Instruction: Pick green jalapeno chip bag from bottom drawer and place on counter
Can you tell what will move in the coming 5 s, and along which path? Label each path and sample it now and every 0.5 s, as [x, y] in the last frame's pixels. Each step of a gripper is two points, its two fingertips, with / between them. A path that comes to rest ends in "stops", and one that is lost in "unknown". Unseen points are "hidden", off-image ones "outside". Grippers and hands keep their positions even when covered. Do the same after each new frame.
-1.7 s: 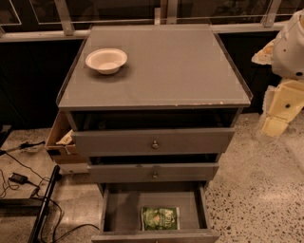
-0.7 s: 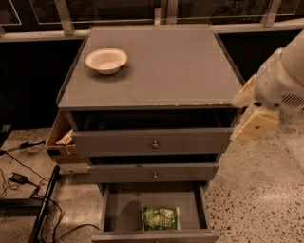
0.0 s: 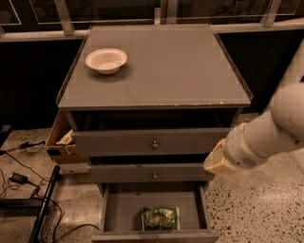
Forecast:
robot gripper with yellow fingers: [204, 164]/[204, 168] [200, 172]/[200, 176] [199, 180]/[199, 183] [199, 188]/[200, 191] [197, 197]/[198, 201] [194, 205]/[195, 209] [188, 211]/[190, 215] [179, 218]/[180, 221] [173, 218]/[174, 222] [169, 216]/[171, 222] [166, 215]/[167, 221]

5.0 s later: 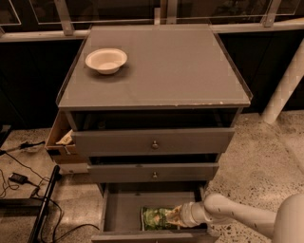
green jalapeno chip bag: [161, 219] [161, 219] [161, 219] [161, 219] [161, 219] [160, 219] [159, 219] [160, 218] [160, 214] [160, 209] [160, 203]
robot gripper with yellow fingers: [166, 215]/[167, 221] [165, 207]/[164, 225] [162, 203]/[161, 224] [160, 203]/[160, 223] [159, 205]/[159, 224] [159, 208]/[159, 227] [159, 210]/[159, 229] [159, 214]/[159, 224] [160, 210]/[159, 218] [160, 204]/[159, 213] [161, 198]/[159, 208]

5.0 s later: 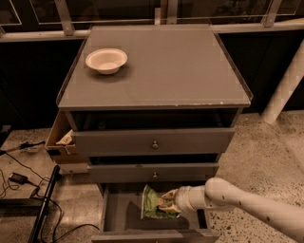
green jalapeno chip bag: [160, 203] [158, 201] [157, 200] [157, 192] [160, 172] [162, 155] [163, 139] [163, 122] [158, 103] [151, 83] [147, 76]
robot gripper with yellow fingers: [161, 198]/[159, 208] [159, 196]/[157, 206] [157, 193]/[156, 204] [157, 185]/[156, 196] [161, 164]/[159, 176] [163, 146]/[160, 159] [165, 128]/[161, 142] [165, 110]/[161, 125] [159, 92]/[156, 106] [153, 73]/[149, 86] [149, 66]/[146, 78]

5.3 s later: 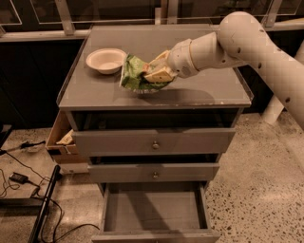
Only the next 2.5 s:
green jalapeno chip bag: [146, 75] [148, 77] [148, 78] [148, 79] [149, 81] [150, 84]
robot gripper with yellow fingers: [148, 65]/[144, 77] [149, 68]/[146, 79] [150, 69]/[146, 79] [151, 66]/[147, 81] [155, 57]/[148, 87] [159, 49]/[149, 93]

